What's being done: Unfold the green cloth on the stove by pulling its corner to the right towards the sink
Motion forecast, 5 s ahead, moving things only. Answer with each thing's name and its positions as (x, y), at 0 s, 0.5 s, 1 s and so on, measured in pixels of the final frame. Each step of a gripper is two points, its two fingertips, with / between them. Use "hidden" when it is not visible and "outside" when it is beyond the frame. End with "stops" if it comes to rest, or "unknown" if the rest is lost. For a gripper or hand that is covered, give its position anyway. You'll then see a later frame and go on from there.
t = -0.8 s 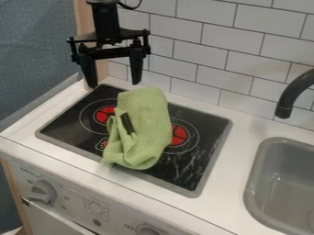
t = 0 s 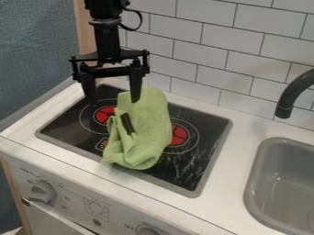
green cloth: (140, 129) (140, 129) (140, 129) (140, 129) (140, 129) (140, 130) (140, 131) (142, 131) (152, 128) (166, 138) (173, 144)
black robot gripper: (93, 106)/(135, 103) (89, 119)/(131, 116) (91, 127)/(129, 124) (102, 127)/(131, 125) (112, 128)/(133, 126) (117, 131)/(130, 130) (121, 134)/(128, 133) (131, 114)/(138, 112) (169, 90)/(175, 89) (207, 88)/(212, 86) (227, 112)/(233, 110)

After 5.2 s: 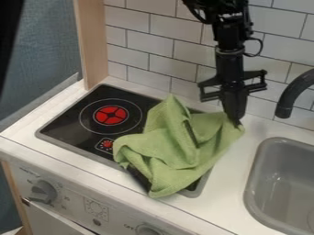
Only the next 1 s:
green cloth: (174, 146) (179, 148) (181, 149)
black robot gripper: (234, 123)/(239, 121) (241, 131)/(250, 129) (235, 132)/(259, 130)

